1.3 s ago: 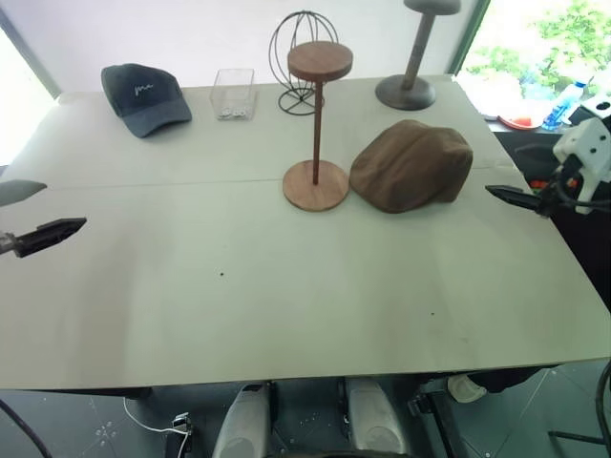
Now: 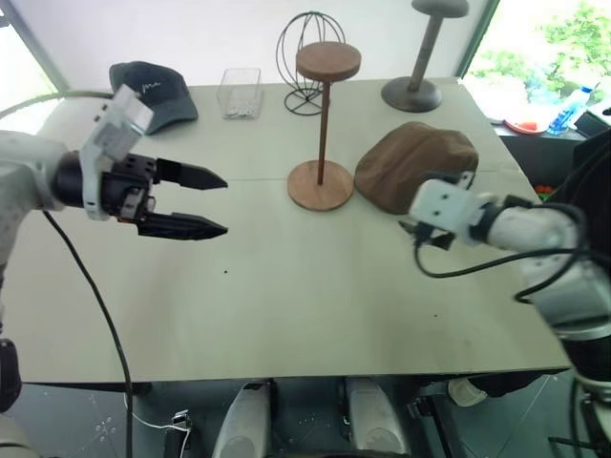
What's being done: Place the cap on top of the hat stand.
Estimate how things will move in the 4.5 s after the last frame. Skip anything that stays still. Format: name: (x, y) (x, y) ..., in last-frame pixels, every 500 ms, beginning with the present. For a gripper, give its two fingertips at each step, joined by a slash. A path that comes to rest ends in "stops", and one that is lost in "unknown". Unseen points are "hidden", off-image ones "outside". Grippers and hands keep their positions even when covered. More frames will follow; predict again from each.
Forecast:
brown flat cap: (413, 167) (413, 167) (421, 171) (426, 167) (454, 108) (378, 31) (337, 28) (325, 77) (326, 85) (327, 89)
left gripper: (228, 185)/(228, 230) (237, 182)/(237, 226) (239, 174)/(240, 218) (235, 166)/(238, 210) (208, 114)/(218, 157) (167, 63)/(187, 106) (137, 53)/(162, 94) (156, 48)/(179, 90) (177, 59)/(196, 102) (186, 65)/(202, 109)
right gripper: (398, 222)/(420, 177) (371, 218)/(390, 183) (377, 201)/(393, 171) (394, 189)/(402, 175) (434, 122)/(439, 115) (378, 44)/(382, 36) (346, 37)/(346, 28) (337, 107)/(336, 93) (337, 145)/(350, 97) (353, 151)/(382, 79)

